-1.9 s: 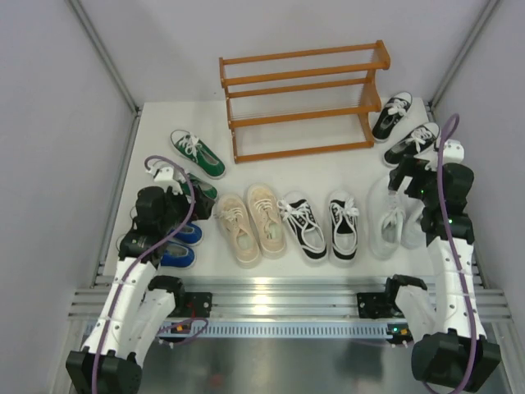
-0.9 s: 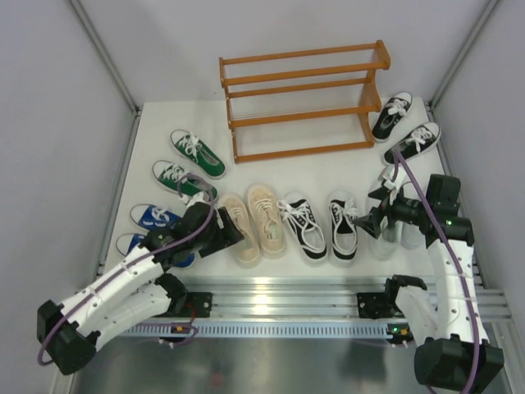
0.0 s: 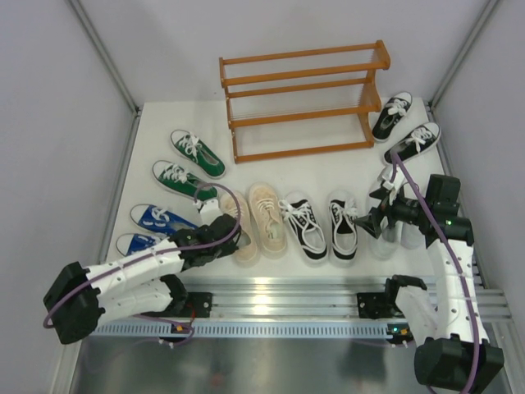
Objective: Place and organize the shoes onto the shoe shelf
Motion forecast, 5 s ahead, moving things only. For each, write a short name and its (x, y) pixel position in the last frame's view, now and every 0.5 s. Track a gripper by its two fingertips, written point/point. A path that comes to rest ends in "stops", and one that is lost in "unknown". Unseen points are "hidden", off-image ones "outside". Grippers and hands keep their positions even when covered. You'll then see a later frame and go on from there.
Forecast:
beige sneaker: (239, 227) (242, 208) (246, 188) (249, 167) (252, 154) (253, 149) (253, 146) (253, 143) stops
robot's left gripper: (232, 243)/(233, 243) (232, 218)/(232, 218) (232, 199)/(232, 199) (236, 179)/(236, 179) (241, 161)/(242, 161) (242, 152)/(243, 152) (242, 148)/(242, 148) (239, 144)/(249, 142) (244, 145)/(254, 144) (249, 167)/(249, 167) (248, 167)/(248, 167)

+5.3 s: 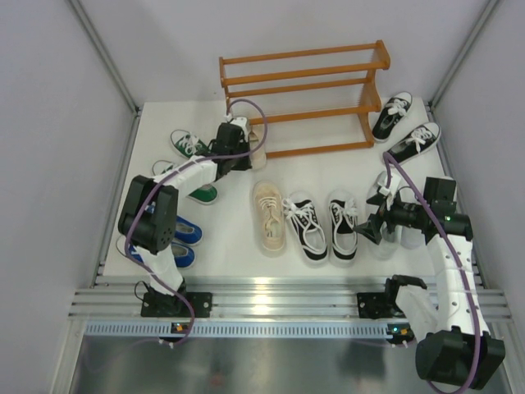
beige sneaker: (270, 218) (270, 218) (270, 218) (270, 218) (272, 218) (278, 208) (297, 173) (294, 169) (286, 162) (285, 153) (283, 145)
robot's left gripper: (249, 163)/(249, 163) (248, 162)/(255, 162) (243, 198)/(257, 199) (253, 233)/(269, 234) (261, 231)/(266, 231) (266, 226)/(266, 226) (281, 186)/(281, 186) (278, 180)/(278, 180) (272, 169)/(272, 169) (276, 153)/(276, 153) (272, 151)/(272, 151)
robot's right gripper: (353, 227)/(366, 202) (353, 228)/(366, 202) (353, 228)/(366, 203) (353, 228)/(366, 204) (353, 228)/(366, 203) (344, 248)/(338, 214) (337, 250)/(332, 216) (341, 247)/(342, 213) (343, 247)/(344, 213) (344, 253)/(344, 218) (345, 254)/(344, 220)

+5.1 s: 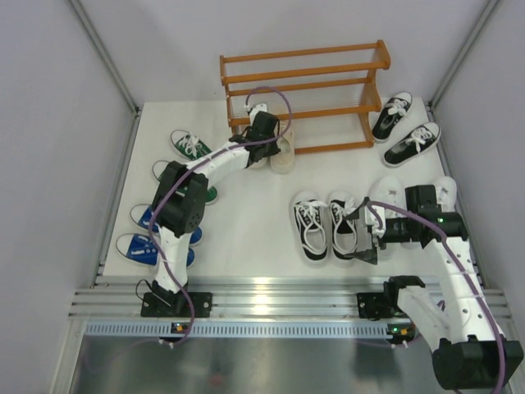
robot's left gripper: (270, 149)/(274, 148) (269, 147)/(281, 145) (241, 163)/(261, 169) (192, 186)/(221, 193) (187, 185)/(217, 191) stops
robot's right gripper: (345, 254)/(344, 219) (346, 251)/(347, 217) (341, 221)/(338, 191) (290, 162)/(287, 143) (284, 161)/(282, 143) (282, 162)/(280, 151) (281, 156)/(281, 154) (280, 151)/(279, 150) (278, 150)/(278, 148) (275, 155)/(273, 139) (290, 186)/(290, 159)

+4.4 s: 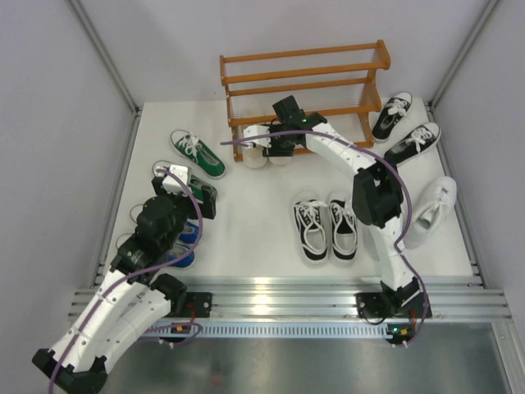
green sneaker: (185, 182) (185, 182) (185, 182) (185, 182) (186, 182) (190, 177) (212, 180) (245, 190) (278, 201) (285, 200) (292, 203)
robot's left gripper: (184, 185)/(215, 191) (185, 186)/(215, 191) (192, 205)/(216, 190) (182, 203)/(194, 185) (187, 201)/(197, 187) (193, 192)/(193, 192) (223, 196)/(223, 196) (270, 229)/(270, 229) (286, 230)/(286, 230) (288, 229)/(288, 229) (281, 227)/(282, 227)
robot's right gripper: (276, 154)/(275, 141) (280, 171)/(279, 145) (332, 212)/(342, 189) (336, 219)/(347, 196) (337, 219)/(347, 195) (337, 220)/(347, 196) (335, 245)/(332, 215) (313, 247)/(299, 216) (307, 258)/(292, 234) (299, 251)/(291, 237) (293, 238)/(293, 237)

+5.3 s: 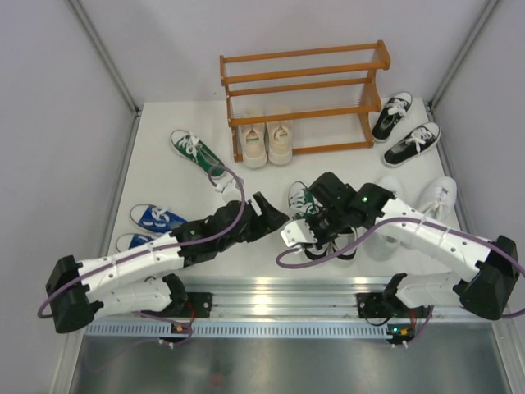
green sneaker: (308, 213) (330, 198) (335, 177) (325, 157) (319, 151) (323, 149) (324, 150) (323, 150) (319, 142) (316, 127) (316, 124)
robot's left gripper: (270, 226)/(287, 217) (229, 211)/(251, 207) (208, 214)/(229, 211) (205, 214)/(227, 211) (206, 216)/(228, 212) (209, 218)/(233, 215) (212, 221)/(234, 218) (214, 223)/(235, 220) stops
robot's right gripper: (307, 239)/(307, 238) (328, 218)/(328, 217) (331, 192)/(331, 191) (322, 173)/(321, 173) (315, 168)/(315, 167) (327, 170)/(325, 158) (333, 176)/(332, 162) (333, 180)/(333, 176) (331, 168)/(331, 168) (321, 150)/(321, 149) (320, 148)/(320, 146)

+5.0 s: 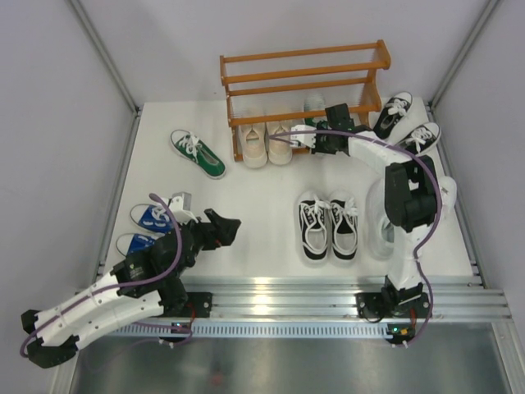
green sneaker: (198, 154) (198, 154) (198, 154) (198, 154) (198, 155) (206, 164) (257, 178) (313, 197) (324, 195) (333, 195) (332, 206)
robot's left gripper: (216, 224)/(238, 221) (216, 219)/(240, 215) (205, 190)/(222, 178) (196, 177)/(205, 165) (200, 168)/(206, 161) (199, 178)/(199, 178) (252, 203)/(252, 203) (307, 215)/(307, 215) (321, 212)/(321, 212) (301, 217)/(321, 222) (277, 210)/(291, 223)
robot's right gripper: (320, 148)/(320, 144) (322, 153)/(325, 131) (324, 189)/(330, 160) (331, 223)/(336, 197) (331, 223)/(335, 197) (333, 223)/(338, 199) (333, 204)/(340, 180) (330, 192)/(351, 185) (330, 184)/(340, 184) (342, 187)/(344, 186) (337, 198)/(338, 195)

